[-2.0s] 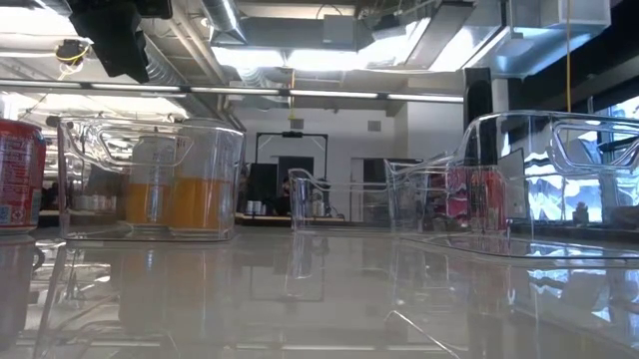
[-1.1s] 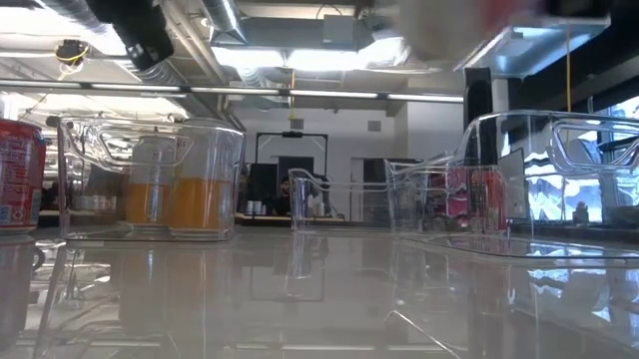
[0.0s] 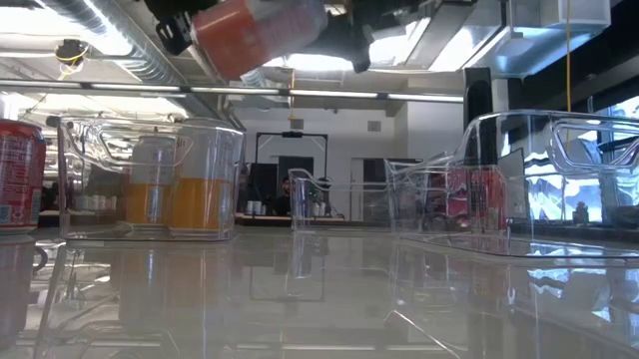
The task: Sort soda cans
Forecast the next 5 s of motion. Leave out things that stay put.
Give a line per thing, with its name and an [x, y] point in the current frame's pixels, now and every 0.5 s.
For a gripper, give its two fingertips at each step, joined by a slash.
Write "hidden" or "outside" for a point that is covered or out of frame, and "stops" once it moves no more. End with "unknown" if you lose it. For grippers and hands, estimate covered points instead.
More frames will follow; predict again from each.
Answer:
pink and white soda can: [260, 33] [235, 1] [207, 8] [193, 19] [195, 26] [187, 19] [180, 13] hidden hidden [183, 6] [188, 1]
robot's left gripper: [212, 13]/[212, 11] [167, 5]/[167, 4] outside outside [195, 52]/[177, 8] [197, 62]/[182, 29] [192, 16]/outside outside outside [217, 17]/outside outside
robot's right gripper: outside/[274, 43] outside outside outside/[219, 33] outside/[213, 29] outside/[214, 35] outside outside outside outside outside

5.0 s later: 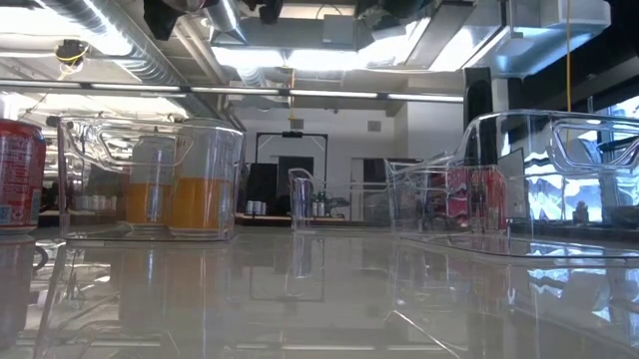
pink and white soda can: [188, 1] [185, 1] [174, 4] [152, 30] [135, 91] [129, 157] [122, 199] stops
robot's left gripper: outside outside [179, 9]/outside [163, 8]/outside [164, 10]/outside [166, 13]/outside [166, 13]/outside [162, 23]/outside [168, 33]/outside [140, 43]/outside [132, 99]/[136, 79]
robot's right gripper: outside outside outside outside [106, 49]/[149, 81] [99, 92]/[152, 124] [99, 85]/[154, 118] outside/[166, 45] outside outside/[205, 1] [186, 60]/[218, 86]

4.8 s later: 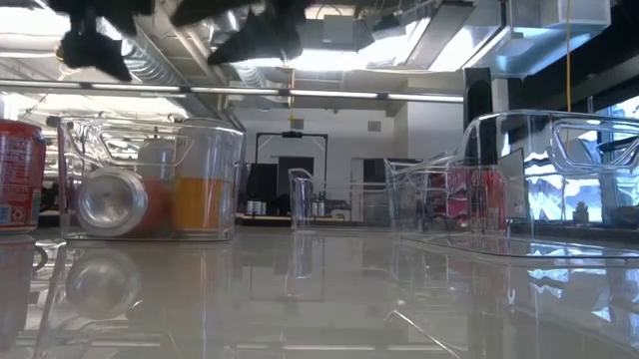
pink and white soda can: [123, 201] [120, 201] [121, 201] [124, 201] [121, 201] [121, 200] [123, 199] [132, 196] [141, 188] [146, 184] [149, 180]
clear plastic bin: [151, 179] [151, 179] [151, 179] [151, 179] [152, 179] [153, 179] [153, 178] [160, 175] [171, 171] [177, 169] [182, 167]
orange and white soda can: [203, 178] [203, 178] [203, 178] [203, 178] [205, 178] [204, 179] [206, 178] [216, 176] [229, 172] [237, 170] [243, 169]
orange and white soda can: [157, 184] [157, 184] [157, 184] [157, 184] hidden hidden [177, 184] hidden hidden hidden hidden
robot's left gripper: [128, 85]/[133, 45] [150, 129]/[151, 129] [173, 176]/[174, 176] [171, 194]/[171, 194] [162, 192]/[162, 192] [150, 207]/[150, 208] [148, 190]/[148, 190] [158, 171]/[158, 171] [161, 149]/[161, 149] [161, 125]/[161, 125] [163, 120]/[163, 120]
robot's right gripper: [174, 26]/[210, 65] [194, 69]/[223, 90] [202, 82]/[229, 102] [208, 103]/[237, 123] [205, 100]/[234, 123] [198, 90]/[227, 116] [197, 88]/[226, 114] [197, 88]/[226, 114] [201, 94]/[231, 116] [212, 97]/[239, 116] [279, 58]/[289, 83]

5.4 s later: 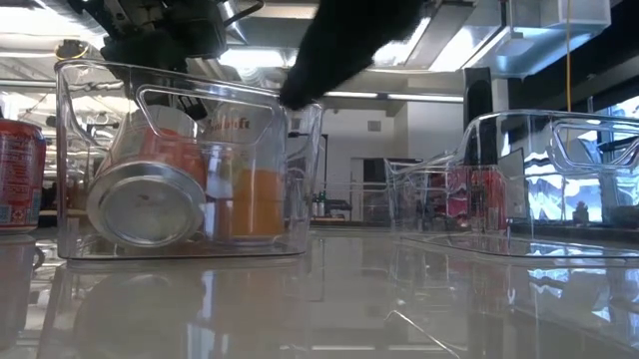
pink and white soda can: [152, 177] [146, 157] [148, 156] [150, 160] [150, 160] [149, 159] [148, 158] stops
orange and white soda can: [248, 168] [238, 170] [234, 171] stops
robot's left gripper: [162, 120]/[162, 120] [152, 58]/[152, 58] [147, 23]/[147, 23] [163, 93]/[163, 93] [144, 138]/[142, 135] [164, 149]/[162, 144] [164, 170]/[167, 171] [153, 184]/[153, 178] [140, 180]/[131, 166] [136, 170]/[136, 169] [144, 127]/[144, 127]
robot's right gripper: [281, 111]/[292, 114] [250, 138]/[279, 127] [244, 138]/[277, 129] stops

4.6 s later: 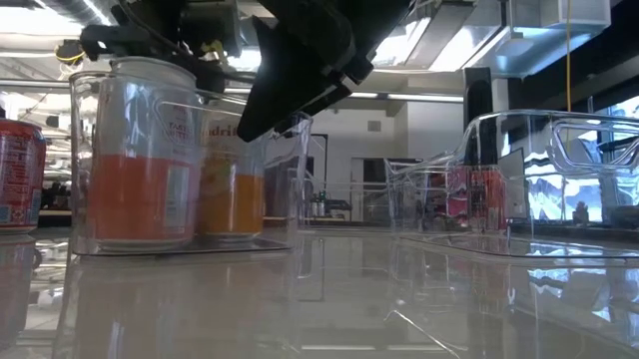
pink and white soda can: [146, 155] [146, 156] [145, 156] [145, 157] [145, 158] [145, 158] [141, 162] [135, 168] [132, 173] stops
clear plastic bin: [187, 168] [187, 168] [187, 168] [187, 168] [187, 169] [187, 169] [178, 172] [166, 177] [156, 180] stops
orange and white soda can: [230, 171] [230, 171] [229, 171] [228, 171] [227, 172] [227, 172] [221, 175] [213, 178] [206, 181] stops
robot's left gripper: [136, 167]/[136, 167] [145, 115]/[145, 115] [122, 141]/[122, 141] [113, 163]/[113, 163] [146, 159]/[146, 159] [149, 189]/[149, 189] [138, 195]/[137, 195] [149, 179]/[149, 179] [165, 142]/[165, 142] [179, 137]/[179, 138] [197, 65]/[197, 65]
robot's right gripper: [241, 137]/[276, 131] [242, 137]/[276, 131] [241, 137]/[276, 131] [241, 137]/[275, 132] [241, 137]/[276, 131] [240, 137]/[275, 132] [241, 137]/[276, 132] [210, 87]/[252, 99] [204, 68]/[244, 81] [202, 67]/[242, 82] [214, 69]/[249, 75]

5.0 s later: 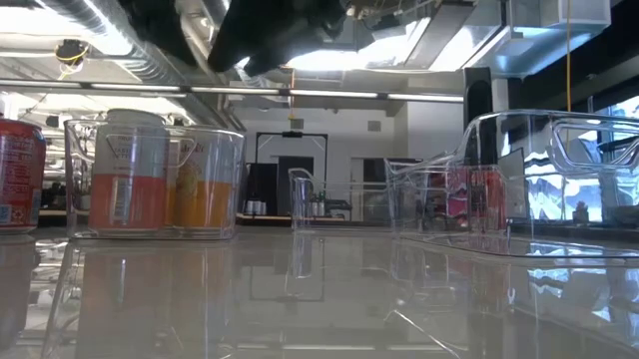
robot's left gripper: [197, 65]/[197, 65] [189, 26]/[189, 26] [208, 58]/[213, 56] [171, 124]/[192, 130] [148, 147]/[171, 154] [146, 158]/[164, 168] [142, 165]/[153, 178] [164, 166]/[173, 174] [148, 162]/[159, 170] [166, 141]/[175, 148] [157, 141]/[164, 149]
robot's right gripper: [214, 69]/[249, 75] [260, 90]/[281, 80] [320, 85]/[325, 88] [366, 127]/[372, 128] [370, 142]/[371, 143] [363, 141]/[360, 142] [356, 135]/[353, 138] [349, 130]/[348, 134] stops

